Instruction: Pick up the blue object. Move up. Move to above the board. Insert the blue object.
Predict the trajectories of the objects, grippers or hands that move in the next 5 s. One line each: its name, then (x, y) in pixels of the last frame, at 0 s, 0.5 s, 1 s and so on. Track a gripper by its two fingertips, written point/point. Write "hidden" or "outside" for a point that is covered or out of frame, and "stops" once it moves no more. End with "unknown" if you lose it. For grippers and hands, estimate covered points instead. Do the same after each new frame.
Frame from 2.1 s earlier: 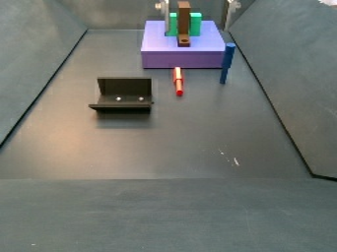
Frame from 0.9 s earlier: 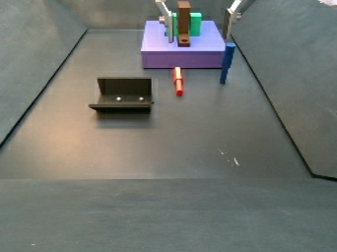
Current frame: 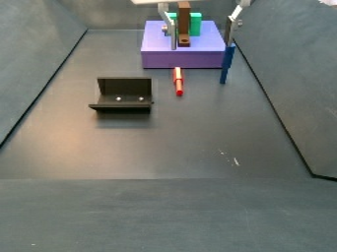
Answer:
gripper: (173, 46)/(223, 44) (176, 51)/(226, 48) (178, 56)/(227, 52) (178, 58)/(227, 54) (183, 56)/(225, 53) (205, 45)/(244, 44) (209, 41)/(245, 40) (214, 48)/(249, 47) (214, 50)/(249, 49) (213, 57)/(247, 56) (219, 58)/(240, 58)

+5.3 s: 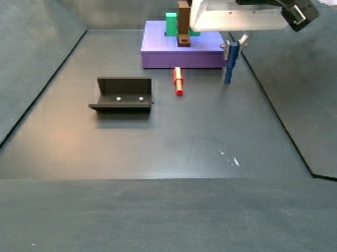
blue peg: (231, 62) (230, 61) (231, 58) (230, 55) hidden hidden hidden hidden hidden hidden hidden
gripper: (222, 58)/(237, 57) (221, 56)/(236, 56) (222, 55)/(237, 54) (222, 44)/(238, 44) outside outside outside outside outside stops

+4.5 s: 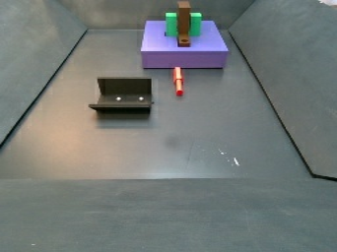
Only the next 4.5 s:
blue peg: hidden hidden hidden hidden hidden hidden (183, 3) (183, 5) (183, 7) (183, 10)
gripper: outside outside outside outside outside outside outside outside outside outside/(187, 0)

